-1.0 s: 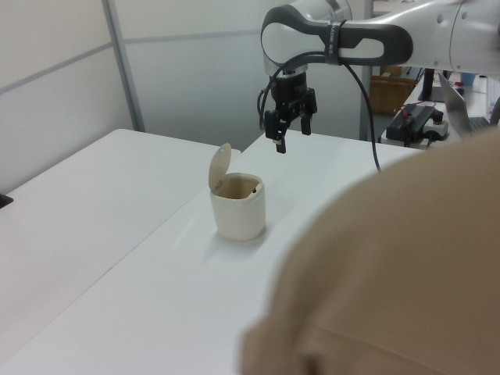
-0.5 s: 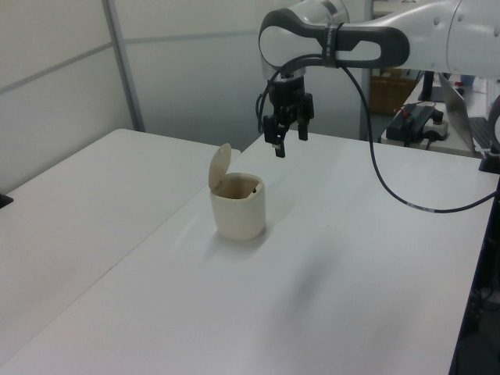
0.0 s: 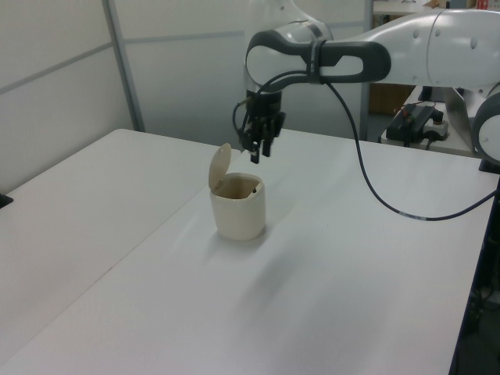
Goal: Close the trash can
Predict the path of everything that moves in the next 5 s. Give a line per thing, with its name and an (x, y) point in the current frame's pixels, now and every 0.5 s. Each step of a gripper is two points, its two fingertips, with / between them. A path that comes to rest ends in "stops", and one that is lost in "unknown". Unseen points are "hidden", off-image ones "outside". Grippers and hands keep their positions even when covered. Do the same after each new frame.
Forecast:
cream trash can lid: (220, 166) (220, 166) (220, 167) (221, 167) (233, 180) (236, 185) stops
gripper: (266, 155)/(255, 162) (230, 138)/(230, 138) (217, 146)/(217, 146) (218, 149)/(217, 149) (236, 172)/(235, 172) (247, 185)/(247, 185) (249, 188)/(249, 189) (242, 180)/(242, 181) (259, 149)/(248, 156) (298, 139)/(275, 155) (306, 142)/(283, 159)

